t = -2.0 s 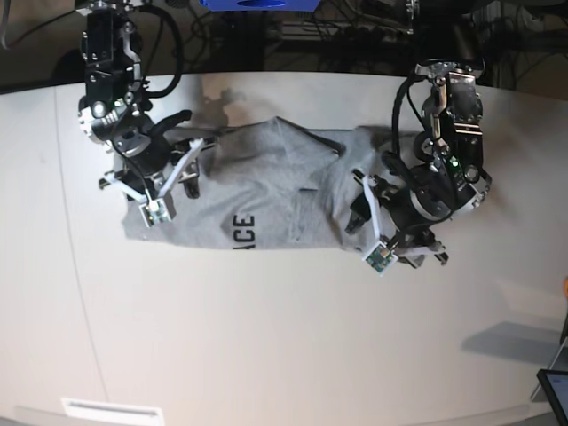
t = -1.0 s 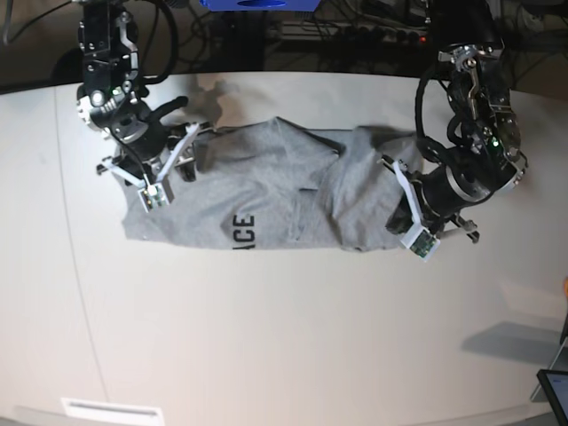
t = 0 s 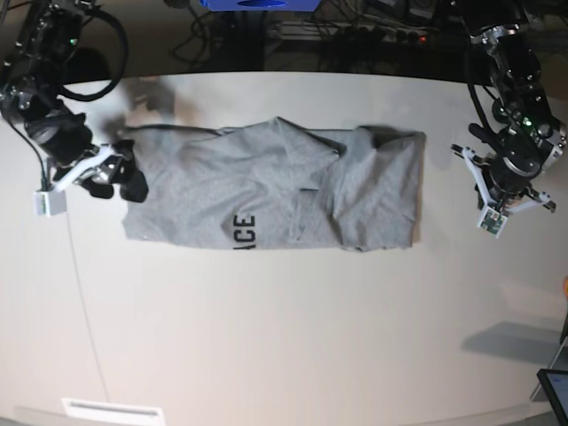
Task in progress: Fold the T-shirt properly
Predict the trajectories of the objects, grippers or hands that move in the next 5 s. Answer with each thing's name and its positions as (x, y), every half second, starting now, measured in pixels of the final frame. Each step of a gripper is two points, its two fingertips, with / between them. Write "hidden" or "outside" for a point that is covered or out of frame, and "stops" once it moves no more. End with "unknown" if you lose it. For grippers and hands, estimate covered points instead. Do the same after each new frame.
grey T-shirt with black lettering: (273, 188) (273, 188) (273, 188) (273, 188) (273, 188) (274, 188) (271, 188) (261, 189) (248, 191) (251, 195) (262, 195)
robot's left gripper: (481, 199)/(481, 199) (518, 153)/(517, 153) (490, 163)/(489, 162) (458, 171)/(458, 171) (449, 178)/(449, 178) (446, 179)/(446, 179) (443, 179)/(443, 179) (415, 184)/(415, 184) (370, 198)/(370, 197) (361, 200)/(361, 200) (354, 198)/(354, 198)
robot's right gripper: (140, 198)/(112, 195) (119, 191)/(100, 179) (115, 179)/(98, 165) (138, 179)/(121, 166) (153, 186)/(135, 173) (170, 189)/(151, 178) (161, 181)/(160, 180) (132, 191)/(131, 190) (132, 199)/(129, 199) (159, 199)/(157, 199) (185, 200)/(183, 200)

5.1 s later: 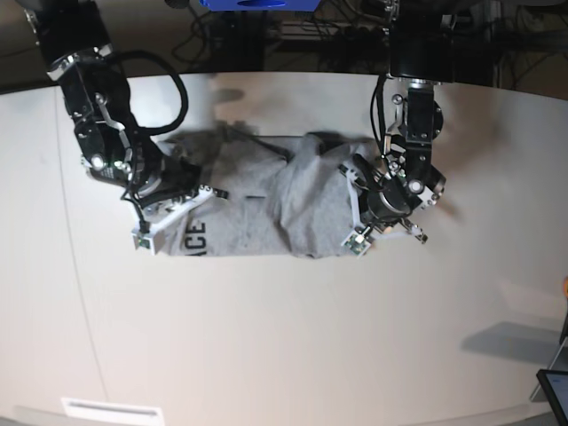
grey T-shirt with black lettering: (264, 195) (274, 193) (276, 190) (280, 189) (283, 189) (290, 187) (296, 186) (301, 186) (300, 186) (306, 186) (310, 185)
robot's left gripper: (354, 199)/(354, 198) (338, 194)/(338, 194) (367, 182)/(367, 182) (416, 174)/(416, 174) (457, 153)/(457, 153) (490, 129)/(489, 128) (475, 124)/(474, 124) (473, 124)/(473, 124) (464, 123)/(464, 123) (461, 126)/(461, 126) (455, 124)/(455, 124)
robot's right gripper: (195, 200)/(193, 199) (238, 185)/(235, 185) (268, 194)/(265, 194) (281, 193)/(278, 193) (300, 191)/(297, 191) (313, 182)/(310, 183) (330, 186)/(327, 187) (330, 184)/(328, 184) (331, 190)/(329, 191) (332, 181)/(328, 183) (357, 179)/(340, 188)

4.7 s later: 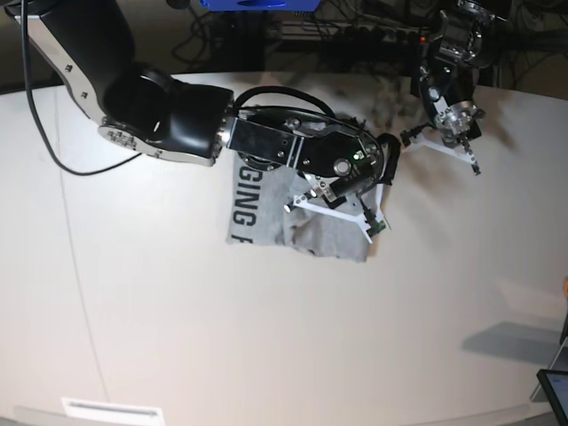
robot's left gripper: (456, 124)/(456, 124) (456, 125)/(455, 125) (453, 119)/(453, 119) (453, 119)/(453, 119) (453, 121)/(453, 121) (453, 121)/(453, 121) (453, 121)/(452, 121) (453, 121)/(452, 121) (452, 120)/(452, 120) (438, 132)/(438, 132) (394, 144)/(393, 144)
robot's right gripper: (343, 183)/(339, 185) (369, 175)/(345, 189) (410, 185)/(386, 203) (324, 219)/(317, 222) (281, 202)/(280, 202) (273, 191)/(272, 190) (275, 179)/(274, 178) (292, 188)/(291, 188) (323, 185)/(323, 185) (345, 190)/(344, 190) (296, 214)/(295, 214)

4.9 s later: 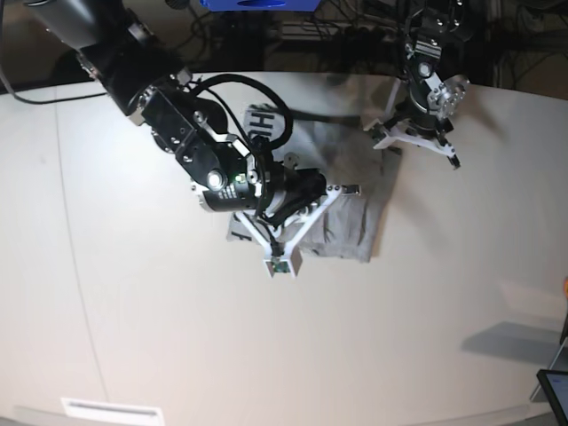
grey T-shirt with black lettering: (311, 185) (311, 185) (311, 185) (311, 185) (315, 183) (324, 180) stops
robot's left gripper: (420, 134)/(420, 134) (411, 181)/(411, 181) (420, 221)/(420, 221) (311, 188)/(311, 188) (331, 142)/(331, 142) (368, 162)/(367, 162) (397, 142)/(397, 141) (427, 125)/(427, 125) (427, 121)/(427, 121) (425, 145)/(425, 144) (418, 169)/(418, 169)
robot's right gripper: (314, 206)/(314, 206) (256, 203)/(256, 203) (253, 200)/(252, 200) (273, 213)/(273, 213) (261, 217)/(260, 217) (259, 225)/(259, 225) (219, 242)/(218, 242) (200, 265)/(200, 265) (212, 241)/(211, 241) (228, 237)/(228, 237) (230, 217)/(229, 217)

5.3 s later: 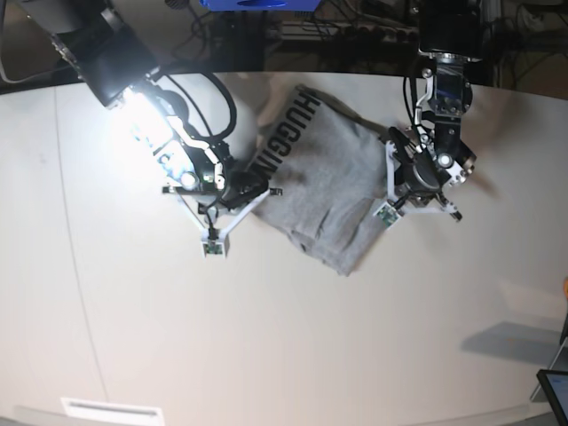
grey T-shirt with black lettering: (326, 180) (316, 188) (304, 199) (298, 203) stops
robot's left gripper: (400, 182)/(400, 182) (380, 211)/(379, 211) (340, 247)/(340, 247) (307, 268)/(307, 267) (332, 315)/(332, 315) (456, 268)/(456, 268) (537, 173)/(537, 173) (544, 148)/(544, 147) (542, 148)/(542, 148) (525, 138)/(525, 138) (517, 141)/(517, 141)
robot's right gripper: (233, 207)/(233, 207) (234, 199)/(234, 199) (241, 186)/(241, 186) (238, 184)/(238, 184) (232, 185)/(231, 185) (229, 207)/(229, 207) (287, 194)/(287, 194) (248, 173)/(247, 173) (261, 168)/(261, 168) (298, 204)/(298, 204) (276, 182)/(275, 182)

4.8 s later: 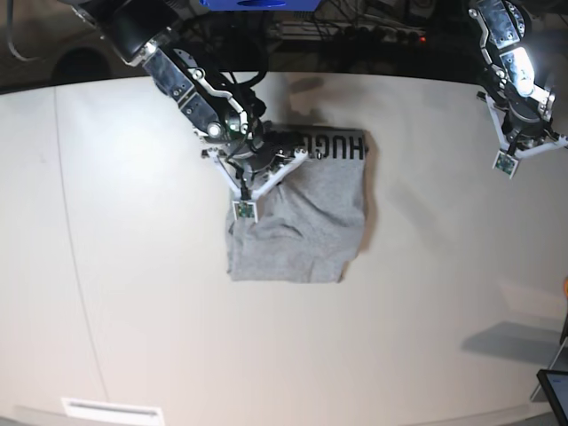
robot's left gripper: (524, 138)/(524, 138) (498, 154)/(497, 154) (441, 165)/(440, 165) (437, 124)/(437, 124) (399, 73)/(399, 73) (371, 42)/(371, 42) (371, 45)/(370, 45) (370, 47)/(370, 47) (360, 26)/(360, 26) (333, 3)/(333, 3) (324, 0)/(324, 0)
robot's right gripper: (276, 181)/(275, 181) (293, 199)/(293, 199) (237, 193)/(237, 193) (216, 140)/(215, 141) (201, 90)/(200, 90) (199, 80)/(198, 80) (164, 97)/(163, 97) (73, 105)/(73, 105) (81, 47)/(81, 47) (105, 22)/(105, 22) (142, 24)/(142, 24)

